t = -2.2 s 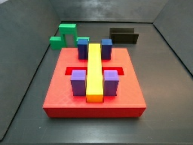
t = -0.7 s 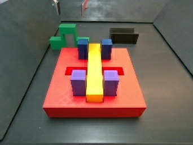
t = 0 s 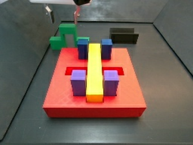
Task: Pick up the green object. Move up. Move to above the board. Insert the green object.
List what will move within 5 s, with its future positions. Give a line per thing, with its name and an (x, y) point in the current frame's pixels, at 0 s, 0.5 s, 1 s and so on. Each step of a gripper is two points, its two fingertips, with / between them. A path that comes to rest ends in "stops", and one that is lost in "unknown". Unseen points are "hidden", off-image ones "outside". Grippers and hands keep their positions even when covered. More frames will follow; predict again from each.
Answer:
gripper: (75, 23)/(53, 22) (74, 25)/(53, 24) (75, 24)/(54, 24) (78, 24)/(56, 24) (79, 26)/(58, 27) (79, 30)/(59, 31) (79, 33)/(59, 34) (79, 34)/(58, 35) (73, 34)/(64, 34) (72, 34)/(63, 34) (75, 35)/(65, 35)

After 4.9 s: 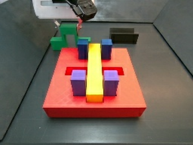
green arch-shaped block: (70, 38) (69, 30) hidden hidden hidden hidden (97, 19) (100, 32) (102, 43) (99, 46) (97, 47)
gripper: (74, 35)/(65, 35) (75, 30)/(65, 30) outside outside outside outside outside (107, 27)/(90, 27) (111, 38)/(95, 39) (107, 42)/(92, 42) (102, 42)/(87, 42)

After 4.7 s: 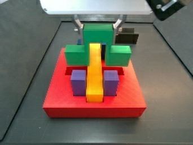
green arch-shaped block: (98, 47) (96, 47) (96, 49) (96, 52) (95, 54) (94, 55) (93, 57) (93, 57) (93, 57) (94, 58) (95, 60)
gripper: (105, 42)/(90, 42) (102, 42)/(87, 42) (104, 44)/(89, 44) (103, 46)/(88, 46) (102, 49)/(87, 49) (101, 51)/(87, 51) (101, 53)/(86, 53) (101, 53)/(86, 53) (101, 53)/(86, 53) (101, 53)/(86, 53) (103, 55)/(89, 55)

